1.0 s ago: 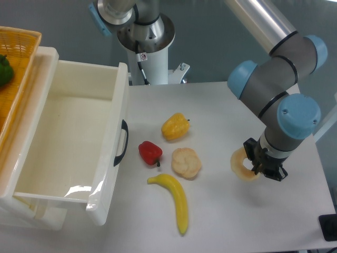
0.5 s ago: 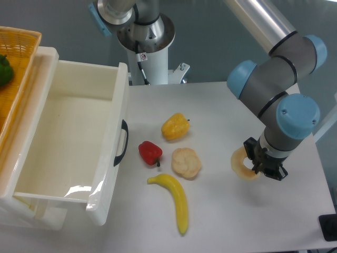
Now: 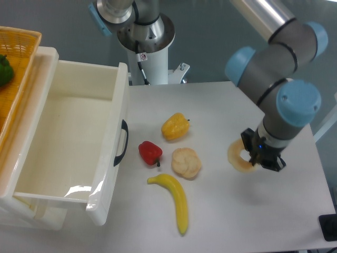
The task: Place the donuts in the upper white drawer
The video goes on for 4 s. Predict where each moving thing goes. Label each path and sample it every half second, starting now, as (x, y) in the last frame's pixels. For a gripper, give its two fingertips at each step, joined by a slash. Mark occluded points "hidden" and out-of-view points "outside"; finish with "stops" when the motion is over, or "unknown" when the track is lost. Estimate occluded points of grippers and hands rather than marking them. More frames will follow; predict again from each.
glazed ring donut: (243, 155) (206, 135) (156, 134) (118, 129) (82, 127) (89, 160) (92, 170) stops
gripper: (256, 164)/(256, 164) (217, 141)/(217, 141) (167, 140)/(167, 140) (134, 135)/(134, 135) (90, 130)/(89, 130) (90, 141)/(67, 114) (111, 136)/(84, 110) (169, 130)/(137, 109) (231, 133)/(200, 118)

